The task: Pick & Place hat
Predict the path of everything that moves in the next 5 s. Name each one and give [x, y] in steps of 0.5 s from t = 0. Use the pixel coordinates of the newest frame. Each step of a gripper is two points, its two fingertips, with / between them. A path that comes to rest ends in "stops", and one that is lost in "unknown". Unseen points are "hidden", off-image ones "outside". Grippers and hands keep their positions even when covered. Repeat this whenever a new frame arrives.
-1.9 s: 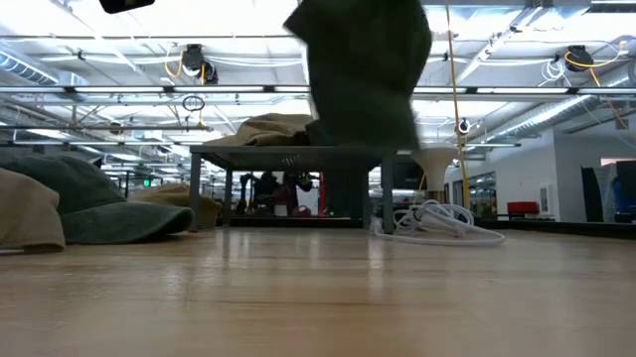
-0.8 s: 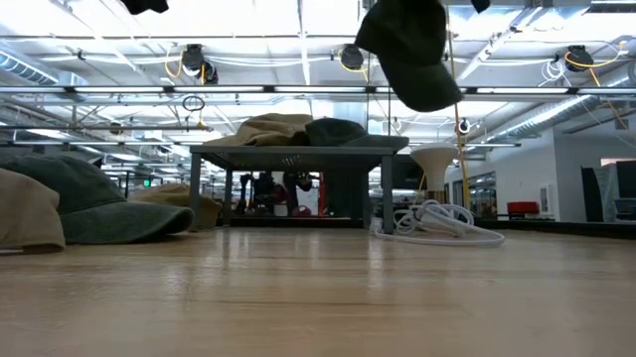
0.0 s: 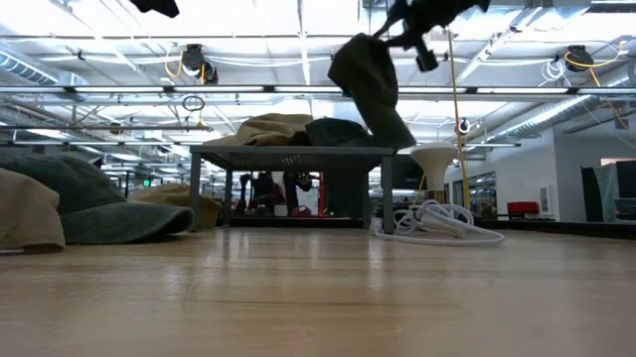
dark green baseball cap: [371, 87] [353, 111] [340, 123] [336, 124] stops
robot's left gripper: [177, 16]/outside [187, 26]/outside [210, 18]/outside [211, 19]/outside [212, 19]/outside [213, 24]/outside [204, 28]/outside [155, 53]/[182, 17] [147, 139]/[185, 132] [162, 177]/[203, 184] [159, 173]/[195, 193]
robot's right gripper: [365, 46]/[364, 43] [332, 75]/[331, 73] [312, 99]/[311, 96] [307, 103]/[302, 91] [313, 83]/[308, 68] [328, 46]/[333, 48] [336, 12]/[344, 34] outside/[340, 24] outside outside outside

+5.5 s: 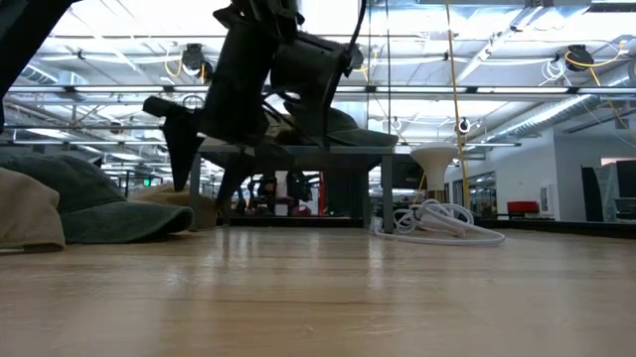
dark green baseball cap: [85, 200] [75, 198] [74, 203] [104, 194] [189, 168] [271, 120] [309, 87] [330, 67] [339, 63] [374, 45] hidden
robot's left gripper: [170, 185]/[207, 204] [122, 193]/[156, 220] [118, 198]/[126, 206] [131, 177]/[132, 178] [202, 107]/[202, 108] [259, 44]/[260, 44] outside outside outside outside outside

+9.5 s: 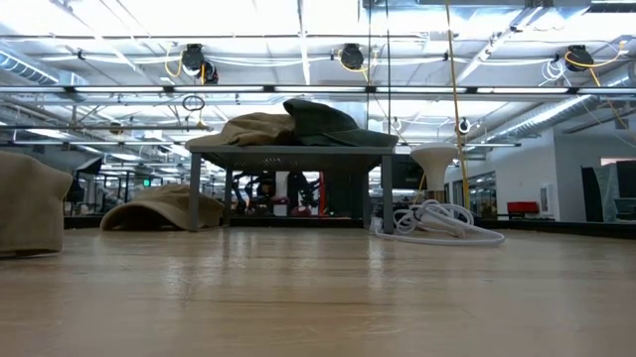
dark green baseball cap: hidden hidden hidden hidden hidden hidden [333, 4] [369, 22] [373, 58] [367, 80] [364, 89]
robot's left gripper: outside outside outside outside outside outside outside outside [365, 18]/[365, 19] [364, 40]/[364, 41] [366, 53]/[366, 53]

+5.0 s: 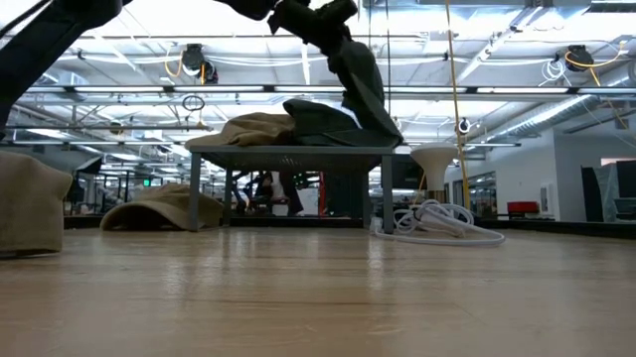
dark green baseball cap: [364, 89] [340, 77] [339, 82] [346, 104] [342, 108] [338, 110] stops
robot's left gripper: [366, 53]/[366, 53] [344, 37]/[344, 38] [335, 43]/[335, 44] [328, 80]/[328, 81] [316, 100]/[317, 101] [301, 100]/[301, 101] [296, 107]/[296, 112] [285, 81]/[287, 88] [246, 60]/[248, 57] [155, 22]/outside [85, 51]/[57, 23]

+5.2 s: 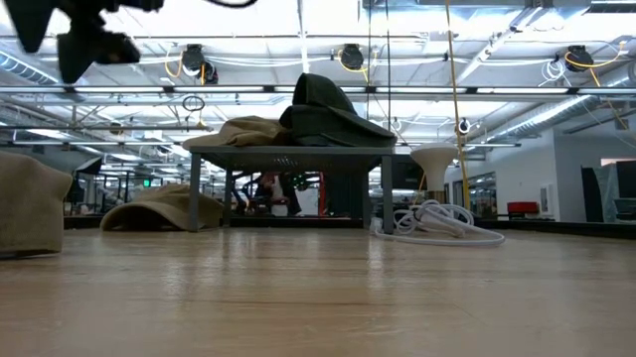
tan baseball cap: [26, 204] [25, 205] [24, 209] [24, 213] [28, 214] [35, 215] [75, 180] [122, 137] [137, 71] [182, 72] [227, 76]
robot's left gripper: [64, 83]/[25, 52] outside outside [5, 235]/outside [11, 262]/outside [1, 261]/outside [72, 152]/[63, 151] [120, 45]/[112, 43] [166, 10]/[160, 12] [197, 17]/[192, 20] [232, 24]/[228, 26]

